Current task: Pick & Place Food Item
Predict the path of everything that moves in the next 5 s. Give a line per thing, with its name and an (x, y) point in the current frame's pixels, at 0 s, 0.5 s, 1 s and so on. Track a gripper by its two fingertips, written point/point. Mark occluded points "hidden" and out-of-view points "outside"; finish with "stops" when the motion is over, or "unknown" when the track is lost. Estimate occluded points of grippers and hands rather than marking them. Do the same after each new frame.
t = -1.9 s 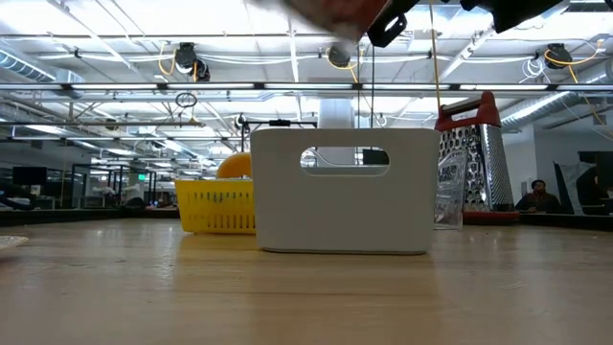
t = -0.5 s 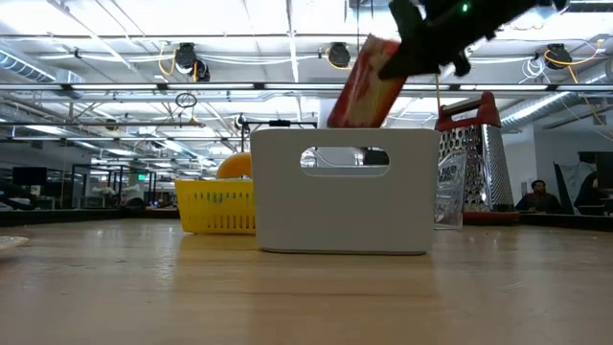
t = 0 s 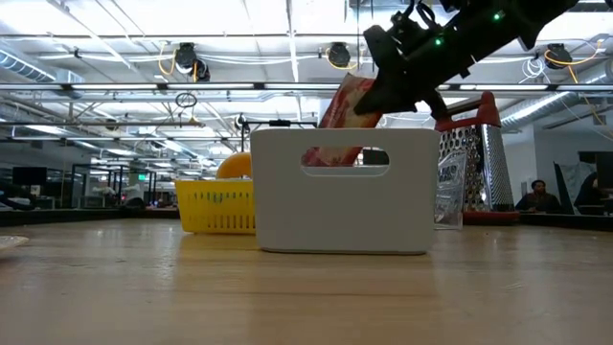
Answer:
red popcorn packet: (340, 129) (362, 153) (382, 166) (402, 179) (407, 188) (409, 196) (411, 203) stops
robot's right gripper: (357, 111)/(358, 111) (361, 122)/(369, 127) (368, 107)/(381, 113) (396, 124)/(406, 127) (387, 114)/(393, 119) (402, 182)/(405, 182) (396, 183)/(397, 184) (388, 46)/(387, 46) (410, 13)/(410, 13) (411, 20)/(411, 20) (411, 20)/(411, 20)

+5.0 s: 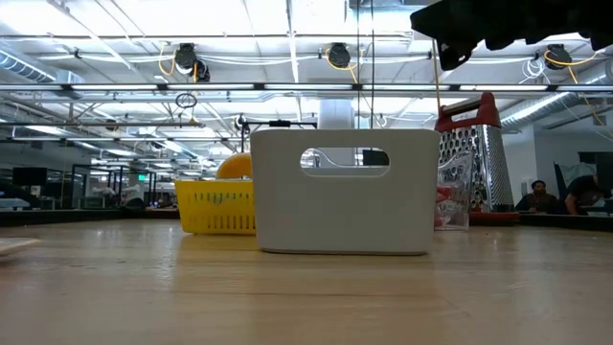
red popcorn packet: (12, 246) (24, 252) (27, 254) (32, 255) (41, 257) (64, 265) (82, 269) (88, 265) (72, 230) (138, 150) (203, 70)
robot's left gripper: outside outside outside outside outside outside outside outside (12, 174)/(12, 174) outside outside
robot's right gripper: (411, 20)/(411, 20) (412, 25)/(411, 25) (408, 35)/(408, 35) (406, 39)/(406, 39) (406, 48)/(406, 48) (405, 49)/(405, 49) (405, 49)/(405, 49) (405, 49)/(405, 49) (405, 48)/(405, 48) (375, 25)/(373, 32) outside/(299, 13)

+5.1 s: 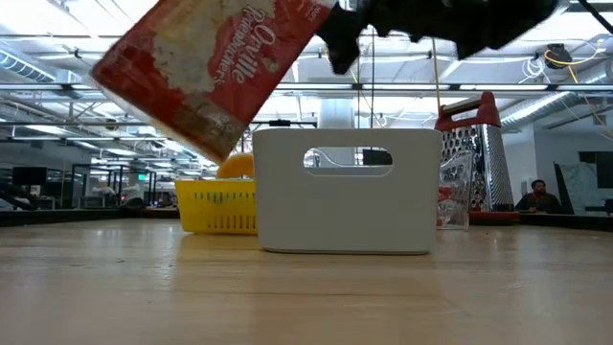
red popcorn packet: (216, 54) (218, 60) (243, 53) (309, 48) (362, 89) (369, 134) (365, 156) (375, 170) (389, 183) hidden hidden
robot's right gripper: outside/(288, 3) outside/(255, 21) outside outside (393, 73)/(394, 74) (377, 103)/(377, 103) (362, 109)/(368, 115) (374, 122)/(387, 126) (389, 147)/(394, 149) (394, 105)/(398, 113) (432, 47)/(433, 58)

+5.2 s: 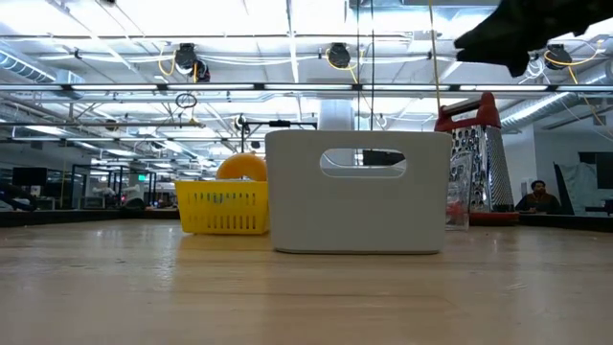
robot's left gripper: outside (160, 48)/(159, 45) (146, 79)/(145, 77) (146, 88)/(145, 86) stops
robot's right gripper: (455, 45)/(455, 56) (470, 39)/(467, 52) (479, 44)/(475, 55) (490, 56)/(481, 68) (488, 100)/(478, 109) stops

